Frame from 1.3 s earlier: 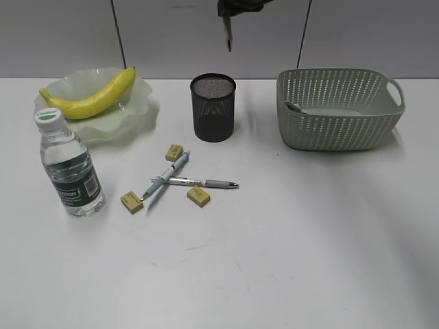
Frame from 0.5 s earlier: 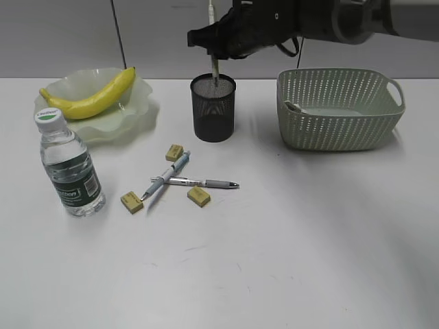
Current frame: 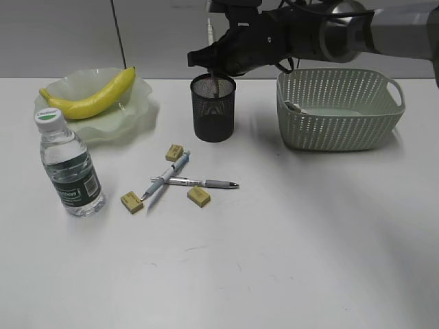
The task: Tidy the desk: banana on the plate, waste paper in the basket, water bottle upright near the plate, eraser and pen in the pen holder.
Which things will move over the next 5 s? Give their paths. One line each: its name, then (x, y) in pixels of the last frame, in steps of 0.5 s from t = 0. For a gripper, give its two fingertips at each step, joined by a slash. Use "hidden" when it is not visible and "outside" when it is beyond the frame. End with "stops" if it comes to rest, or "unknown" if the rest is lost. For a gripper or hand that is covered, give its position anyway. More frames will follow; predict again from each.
white pen: (213, 60) (212, 72) (212, 84) (211, 97) stops
robot's left gripper: outside outside outside outside outside outside outside outside (33, 105)/(60, 113) (146, 119)/(169, 128) (162, 133)/(184, 143)
robot's right gripper: (211, 66)/(216, 66) (205, 69)/(224, 69) (219, 71)/(241, 68) (264, 51)/(292, 45) (331, 30)/(365, 21) outside outside stops

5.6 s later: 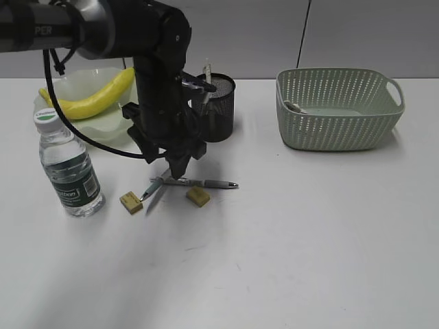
light blue pen: (165, 176) (165, 176) (165, 176) (167, 158) (170, 140) (176, 107) (203, 46) (219, 12) (220, 28) (226, 49) (226, 53)
silver pen with grey grip: (195, 182) (195, 182) (195, 182) (196, 178) (196, 173) stops
robot's left gripper: (154, 160)/(177, 174) (151, 169)/(171, 184) (150, 176)/(170, 190) (158, 181)/(162, 184) (158, 163)/(162, 166) (158, 117)/(163, 120) (209, 34)/(215, 36) (217, 20)/(223, 20) (220, 42)/(225, 42) (226, 68)/(231, 68) (225, 72)/(230, 73)

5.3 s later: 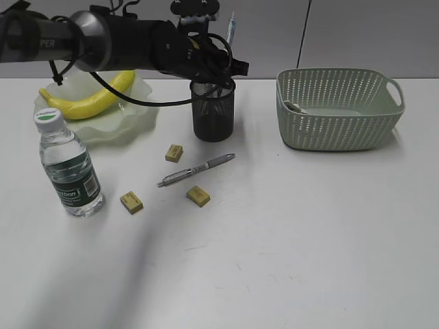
light blue pen: (226, 53) (217, 42) (211, 37) (213, 45) (212, 61) (213, 97) stops
robot's left gripper: (224, 73)/(229, 73) (217, 60)/(222, 60) (210, 56)/(215, 56) (213, 63)/(218, 63) (211, 75)/(220, 75) (203, 56)/(227, 57) (165, 0)/(194, 7) outside outside stops

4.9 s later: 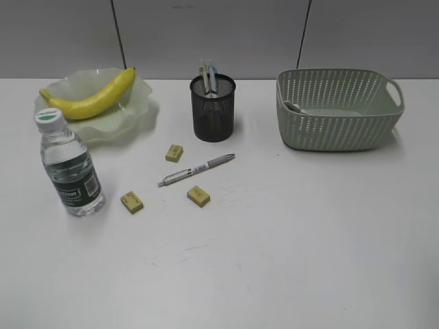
silver pen with grey grip: (196, 170) (196, 170) (196, 170) (196, 170) (196, 170) (196, 170) (192, 149) (185, 116) (177, 83) (195, 30) (199, 29)
robot's right gripper: outside (308, 127)/(319, 100) (240, 128)/(240, 107) (215, 153)/(213, 139) (201, 163)/(200, 147) (199, 171)/(198, 156) (195, 169)/(194, 158) (196, 171)/(196, 166) (173, 93)/(175, 89) (189, 18)/(192, 16) (195, 24)/(199, 22)

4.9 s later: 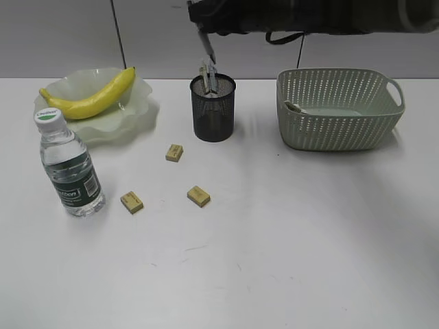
silver pen with grey grip: (200, 21) (198, 54) (203, 66) (207, 81) (206, 95) (205, 102) stops
robot's left gripper: outside outside outside outside outside outside outside outside outside (95, 145)/(123, 148) (148, 159)/(173, 164)
robot's right gripper: (194, 15)/(199, 13) (199, 56)/(203, 54) (205, 63)/(209, 60) (200, 77)/(219, 67) (202, 5)/outside (240, 70)/(264, 57) (329, 81)/(364, 67) outside outside stops

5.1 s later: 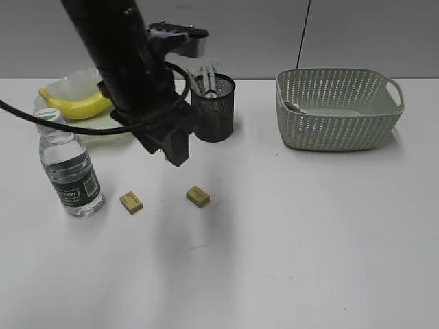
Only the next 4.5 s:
robot's left gripper: (154, 151)/(176, 161) (156, 163)/(175, 187) (137, 163)/(155, 186) (132, 164)/(150, 185) (134, 171)/(152, 191) (122, 181)/(138, 202) (122, 190)/(138, 212) (124, 192)/(138, 210) (126, 201)/(135, 214) (127, 189)/(136, 201)

